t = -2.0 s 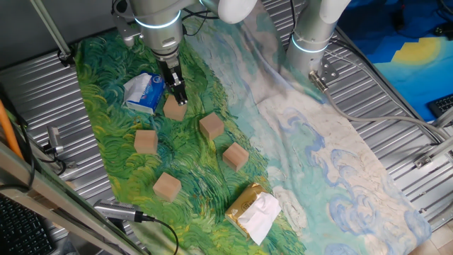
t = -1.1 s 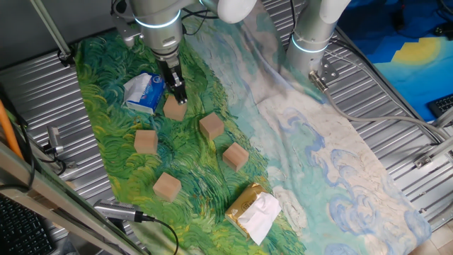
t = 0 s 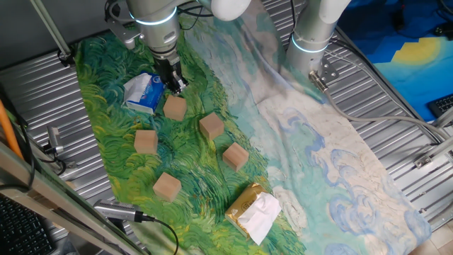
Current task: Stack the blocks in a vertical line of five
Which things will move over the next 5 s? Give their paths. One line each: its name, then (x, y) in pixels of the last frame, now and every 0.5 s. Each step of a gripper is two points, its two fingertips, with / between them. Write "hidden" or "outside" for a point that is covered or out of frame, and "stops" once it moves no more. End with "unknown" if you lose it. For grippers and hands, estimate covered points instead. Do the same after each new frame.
gripper: (176, 94)/(176, 94) (176, 94)/(176, 94) (176, 94)/(176, 94) (176, 94)/(176, 94) (175, 96)/(175, 96) (172, 106)/(172, 106) (158, 131)/(158, 131) (152, 156)/(152, 156) (153, 165)/(153, 165) stops

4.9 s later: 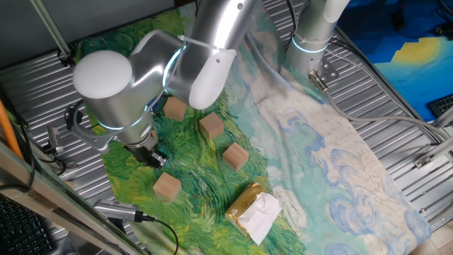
gripper: (153, 165)/(153, 165) (153, 165)/(153, 165) (154, 165)/(154, 165) (159, 175)/(157, 174) (169, 178)/(160, 175) (174, 181)/(154, 172) (176, 186)/(150, 170) (176, 188)/(150, 172) (176, 189)/(150, 173) (175, 191)/(151, 175) (174, 191)/(155, 177)

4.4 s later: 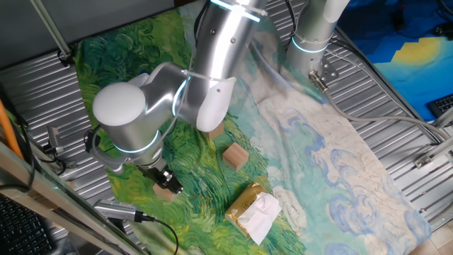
wooden block: (167, 187) (166, 185) (164, 184) (163, 181) (167, 173) (169, 168) (170, 165) (170, 166) (172, 165) (176, 163) (188, 157)
gripper: (176, 191)/(151, 174) (174, 192)/(154, 176) (172, 190)/(157, 179) (171, 185)/(157, 174) (173, 178)/(160, 166) (178, 169)/(165, 157) (178, 168)/(165, 156) (177, 170)/(164, 157) (176, 171)/(164, 158) (178, 169)/(166, 156) (190, 159)/(178, 146)

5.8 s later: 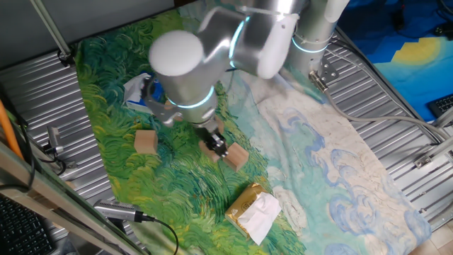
wooden block: (213, 148) (225, 147) (228, 147) (228, 147) (229, 147) (229, 147) (231, 148) (234, 148) (236, 149) stops
gripper: (220, 152)/(208, 140) (233, 152)/(221, 139) (235, 150)/(223, 138) (235, 150)/(222, 138) (236, 149)/(221, 139) (236, 149)/(221, 139) (242, 150)/(227, 140) (244, 153)/(230, 142) stops

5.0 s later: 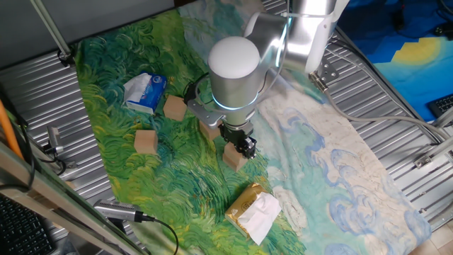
gripper: (245, 155)/(231, 144) (245, 154)/(232, 143) (245, 154)/(231, 143) (245, 155)/(231, 143) (244, 155)/(231, 143) (245, 154)/(231, 143) (245, 154)/(231, 143) (247, 155)/(228, 140) (250, 151)/(231, 136) (248, 143)/(228, 129) (236, 136)/(216, 123)

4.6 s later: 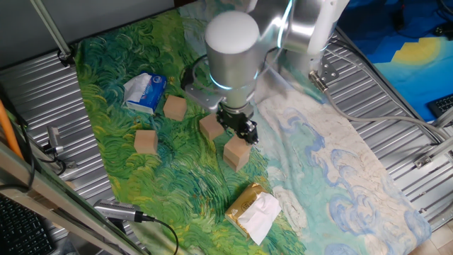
wooden block: (212, 126) (212, 126) (212, 126) (212, 126) (212, 126) (212, 126) (212, 126) (210, 125) (209, 124) (208, 122) (214, 116)
gripper: (248, 143)/(228, 129) (236, 136)/(216, 123) (224, 132)/(203, 120) (219, 131)/(200, 119) (222, 130)/(204, 117) (222, 129)/(204, 116) (221, 130)/(204, 118) (221, 130)/(205, 118) (219, 129)/(206, 119) (216, 124)/(202, 115) (222, 116)/(206, 107)

